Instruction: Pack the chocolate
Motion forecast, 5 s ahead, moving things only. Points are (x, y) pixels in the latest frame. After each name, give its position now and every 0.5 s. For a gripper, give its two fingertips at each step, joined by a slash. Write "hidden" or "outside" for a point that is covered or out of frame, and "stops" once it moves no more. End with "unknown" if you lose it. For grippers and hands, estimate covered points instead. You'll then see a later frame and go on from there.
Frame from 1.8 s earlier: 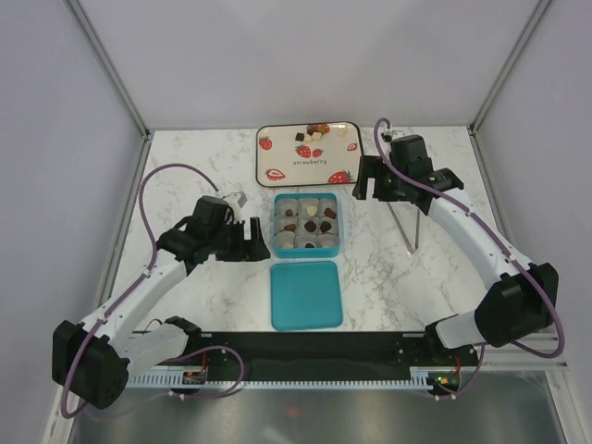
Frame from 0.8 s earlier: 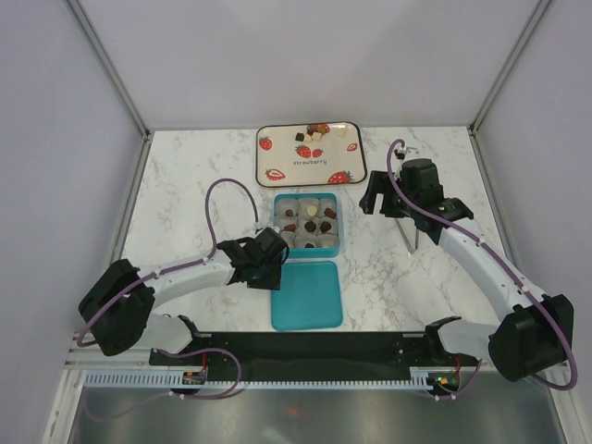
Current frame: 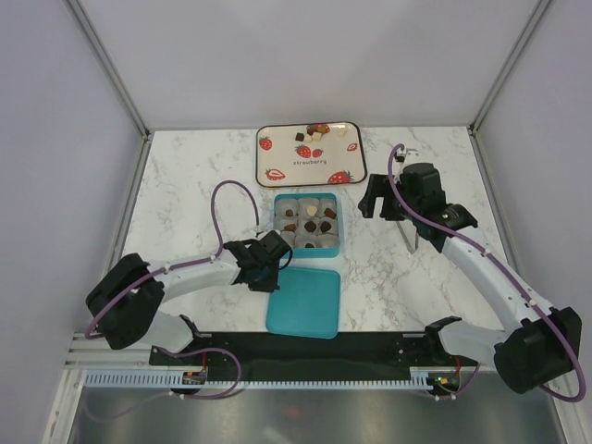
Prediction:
teal square lid: (303, 302) (306, 300) (310, 276) (306, 258) (302, 253) (307, 254) (309, 257) (302, 256) (284, 222) (332, 144) (322, 168)
robot's left gripper: (272, 289)/(272, 289) (273, 286)/(273, 286) (276, 261)/(276, 261) (268, 244)/(268, 244) (266, 242)/(266, 242) (269, 239)/(269, 239) (275, 246)/(275, 246) (267, 244)/(274, 244) (212, 162)/(232, 153) (237, 182)/(253, 175) (248, 194)/(262, 189)
robot's right gripper: (360, 205)/(389, 205) (340, 203)/(370, 198) (298, 233)/(325, 206) (282, 292)/(296, 259) (293, 297)/(301, 272) (312, 296)/(312, 277) (321, 274)/(318, 261) (308, 262)/(308, 261) (281, 226)/(283, 224) (332, 150)/(334, 150) (322, 176)/(322, 176)

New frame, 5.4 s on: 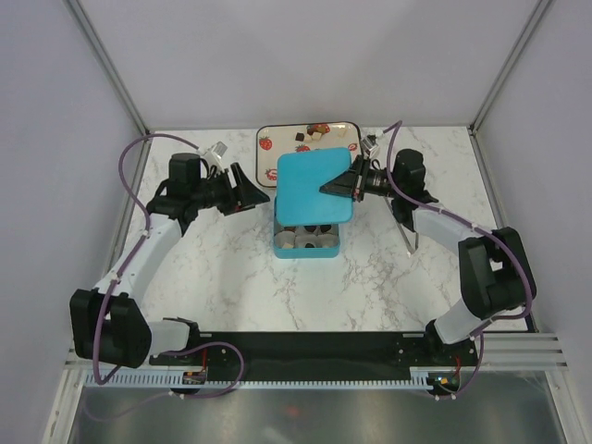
teal square lid: (314, 187) (306, 202) (305, 206) (305, 211) (304, 215) (304, 217) (305, 217) (305, 216) (306, 216) (312, 213) (319, 210)
teal box of chocolates: (306, 226) (306, 226) (306, 226) (306, 226) (306, 226) (306, 226) (306, 226) (306, 226) (307, 224) (312, 221) (318, 218)
robot's left gripper: (255, 205)/(269, 198) (256, 216)/(271, 208) (262, 219)/(274, 212) (265, 222)/(275, 216) (268, 225)/(276, 221) (270, 227)/(276, 223) (271, 229)/(277, 226) stops
robot's right gripper: (321, 190)/(321, 190) (311, 204)/(312, 205) (311, 213)/(311, 213) (309, 212)/(310, 213) (309, 216)/(309, 217) (309, 219)/(309, 220) (310, 218)/(311, 221) (310, 216)/(310, 217) (310, 214)/(311, 217) (318, 210)/(320, 215) (324, 208)/(328, 214)

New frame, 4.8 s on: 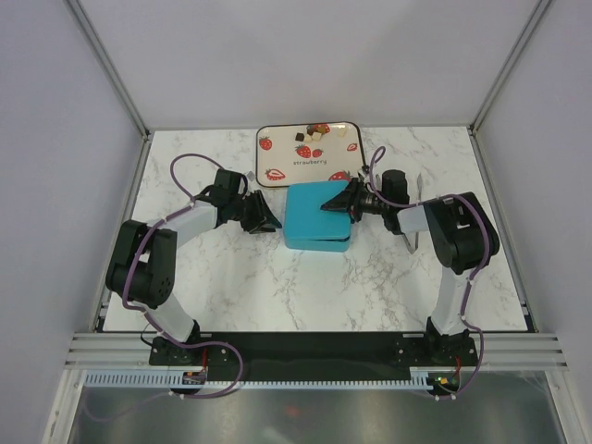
teal square lid: (318, 210) (320, 209) (322, 209) (325, 208) (330, 208) (333, 207) (325, 214) (309, 226) (286, 241) (273, 240) (287, 220)
teal box of chocolates: (317, 218) (320, 218) (321, 217) (324, 217) (329, 216) (333, 216) (334, 217) (334, 219) (328, 226) (312, 237) (311, 237)
robot's left gripper: (275, 229)/(281, 226) (276, 219)/(284, 214) (287, 221)/(294, 218) (291, 218)/(296, 215) (292, 218)/(297, 216) (285, 223)/(292, 220) (280, 220)/(289, 216) (269, 223)/(279, 219) (251, 219)/(261, 215) (243, 220)/(254, 214) (251, 214)/(263, 209)
robot's right gripper: (323, 208)/(326, 214) (324, 208)/(328, 215) (326, 209)/(331, 215) (327, 206)/(334, 214) (332, 206)/(341, 215) (337, 209)/(344, 214) (338, 214)/(343, 218) (315, 230)/(318, 232) (288, 244)/(291, 245) (275, 244)/(277, 244) (295, 216)/(296, 217)

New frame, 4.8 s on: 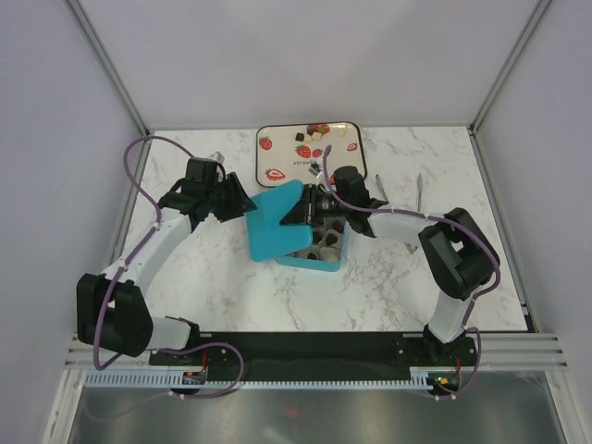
teal square lid: (278, 220) (297, 220) (306, 217) (307, 220) (307, 225) stops
robot's left gripper: (243, 213)/(256, 207) (260, 218)/(270, 213) (271, 223)/(280, 219) (274, 223)/(281, 220) (275, 229)/(282, 226) (275, 229)/(282, 227) (277, 230)/(284, 227) (278, 230)/(285, 227) (278, 230)/(284, 228) (272, 225)/(283, 221) (272, 216)/(282, 213)
robot's right gripper: (282, 223)/(283, 224) (301, 222)/(303, 223) (310, 219)/(311, 220) (312, 221)/(313, 223) (311, 225)/(316, 231) (321, 226)/(330, 232) (335, 221)/(348, 227) (337, 221)/(351, 227) (336, 229)/(344, 232) (338, 222)/(354, 228) (330, 184)/(331, 185)

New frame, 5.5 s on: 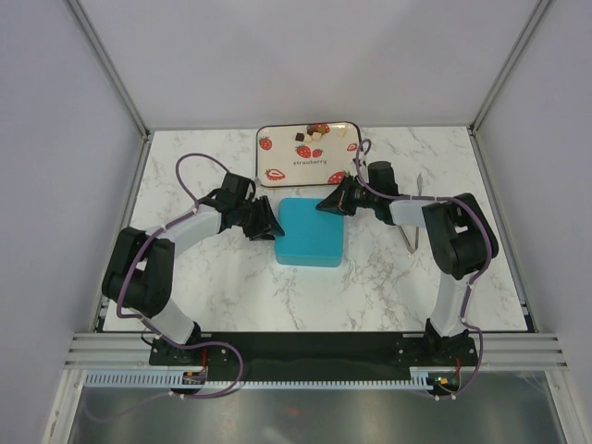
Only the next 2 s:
robot's left gripper: (274, 237)/(284, 233) (274, 237)/(283, 233) (270, 236)/(280, 232) (257, 193)/(280, 189) (246, 199)/(270, 202)
robot's right gripper: (318, 207)/(319, 207) (316, 202)/(316, 203) (318, 203)/(318, 203) (336, 184)/(360, 185) (359, 201)/(387, 204)

